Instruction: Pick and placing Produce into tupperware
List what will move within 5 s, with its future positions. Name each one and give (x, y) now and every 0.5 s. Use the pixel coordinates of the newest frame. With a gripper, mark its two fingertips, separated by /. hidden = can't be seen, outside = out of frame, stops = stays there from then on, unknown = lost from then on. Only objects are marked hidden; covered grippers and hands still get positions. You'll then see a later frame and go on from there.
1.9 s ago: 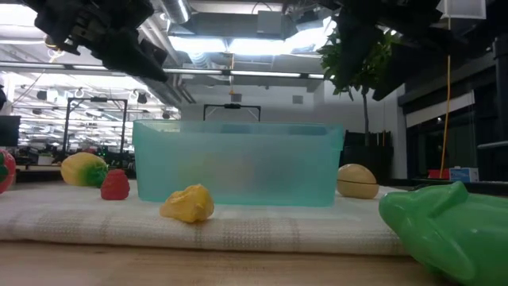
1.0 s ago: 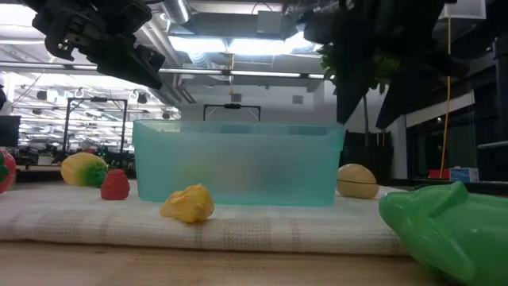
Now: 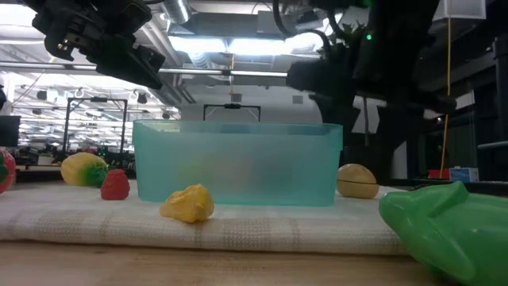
tan toy potato: (357, 181) (358, 181) (359, 181) (361, 171) (363, 147) (365, 123) (357, 101) (346, 79) (334, 57) (311, 49) (291, 45)
robot's left gripper: (158, 87)/(157, 86) (158, 87)/(157, 86) (159, 87)/(156, 86) (158, 87)/(157, 86) (159, 86)/(156, 86) (160, 87)/(156, 86) (159, 85)/(158, 85) (161, 84)/(159, 83) (163, 83)/(159, 82) (165, 78)/(164, 78) (166, 77)/(165, 76)
robot's right gripper: (331, 159)/(372, 162) (334, 179)/(375, 182) (340, 180)/(369, 181) (341, 179)/(369, 181) (349, 139)/(374, 142) (354, 117)/(375, 125) (347, 104)/(361, 116) (329, 69)/(331, 83) (330, 41)/(323, 57) (312, 29)/(307, 44) (280, 22)/(276, 38)

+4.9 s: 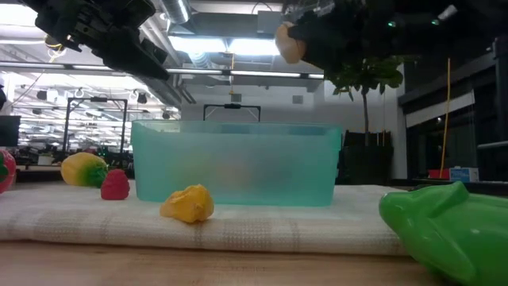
tan toy potato: (292, 43) (289, 54) (286, 62) (282, 67) (276, 104) (271, 148) (267, 169) stops
robot's left gripper: (166, 77)/(165, 76) (167, 78)/(164, 76) (166, 77)/(165, 77) (166, 77)/(165, 77) (167, 78)/(163, 77) (168, 78)/(163, 76) (168, 78)/(162, 76) (166, 78)/(163, 77) (164, 79)/(163, 79) (155, 103)/(148, 101) (159, 107)/(144, 106)
robot's right gripper: (286, 27)/(283, 43) (263, 37)/(260, 53) (280, 46)/(277, 63) (278, 47)/(273, 65) (263, 112)/(260, 124) (265, 146)/(264, 153) (265, 158)/(264, 163) (261, 146)/(260, 154) (257, 69)/(252, 82) (264, 42)/(259, 58) (263, 41)/(258, 57)

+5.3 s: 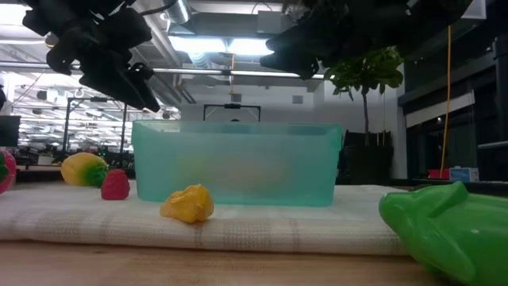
small pink toy fruit: hidden hidden hidden hidden hidden hidden hidden hidden (151, 124) (148, 99) (154, 63)
robot's left gripper: (157, 110)/(142, 107) (163, 138)/(148, 138) (170, 163)/(157, 165) (172, 165)/(159, 165) (173, 180)/(159, 183) (174, 179)/(161, 182) (171, 180)/(166, 181) (166, 180)/(165, 181) (158, 141)/(157, 141) (144, 98)/(144, 98) (149, 61)/(148, 61)
robot's right gripper: (263, 41)/(258, 57) (263, 41)/(258, 57) (264, 42)/(258, 58) (264, 42)/(259, 58) (264, 43)/(259, 59) (264, 43)/(259, 60) (264, 43)/(259, 60) (265, 44)/(259, 61) (266, 48)/(261, 64) (278, 48)/(270, 65) (293, 42)/(282, 59)

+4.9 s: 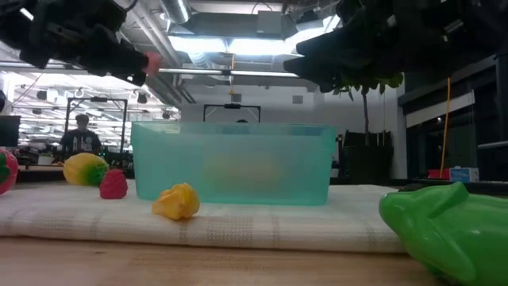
small pink toy fruit: (152, 63) (164, 65) (177, 70) (201, 79) (208, 88) (212, 103) (214, 116) hidden hidden hidden hidden
robot's left gripper: (149, 63)/(149, 63) (165, 66)/(165, 65) (174, 69)/(174, 68) (201, 78)/(200, 78) (208, 85)/(208, 84) (211, 102)/(211, 101) (210, 132)/(208, 131) (213, 138)/(208, 136) (206, 114)/(198, 109) (165, 80)/(157, 75) (124, 47)/(115, 41)
robot's right gripper: (293, 43)/(282, 60) (293, 41)/(281, 58) (293, 40)/(281, 58) (293, 40)/(281, 58) (293, 40)/(281, 58) (294, 46)/(282, 63) (295, 50)/(283, 67) (295, 51)/(283, 68) (295, 53)/(284, 70) (295, 49)/(283, 67) (294, 47)/(283, 65)

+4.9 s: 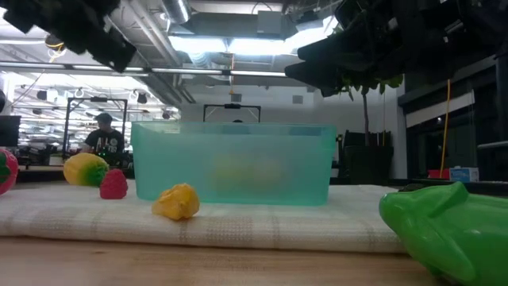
robot's left gripper: (130, 59)/(121, 54) (106, 33)/(99, 28) (116, 50)/(93, 34) (119, 58)/(89, 37) (120, 75)/(90, 62) (118, 97)/(86, 84) (99, 115)/(67, 104) (98, 117)/(66, 105) (100, 117)/(65, 104) (107, 118)/(66, 104) (99, 119)/(64, 102)
robot's right gripper: (294, 49)/(283, 66) (294, 45)/(282, 63) (293, 41)/(282, 63) stops

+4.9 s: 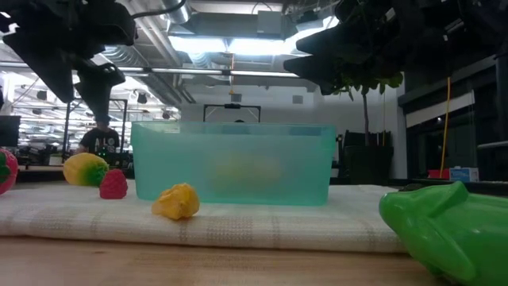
yellow toy pineapple: (87, 170) (87, 170) (87, 170) (87, 170) (85, 170) (83, 170) (84, 170) (88, 158) (93, 144) (146, 101) (200, 59)
robot's left gripper: (102, 119)/(68, 102) (95, 130)/(62, 123) (96, 158)/(64, 165) (111, 162)/(77, 169) (102, 168)/(65, 174) (100, 168)/(68, 174) (97, 174)/(76, 178) (94, 162)/(77, 164) (99, 145)/(83, 144) (159, 109)/(146, 104) (215, 50)/(206, 42)
robot's right gripper: (293, 40)/(282, 60) (293, 40)/(282, 60) (294, 45)/(283, 65) (294, 47)/(283, 67) (298, 43)/(285, 64) (298, 43)/(285, 64) (298, 43)/(285, 64) (298, 43)/(285, 64) (299, 43)/(285, 64) (324, 31)/(308, 53) (375, 34)/(351, 56)

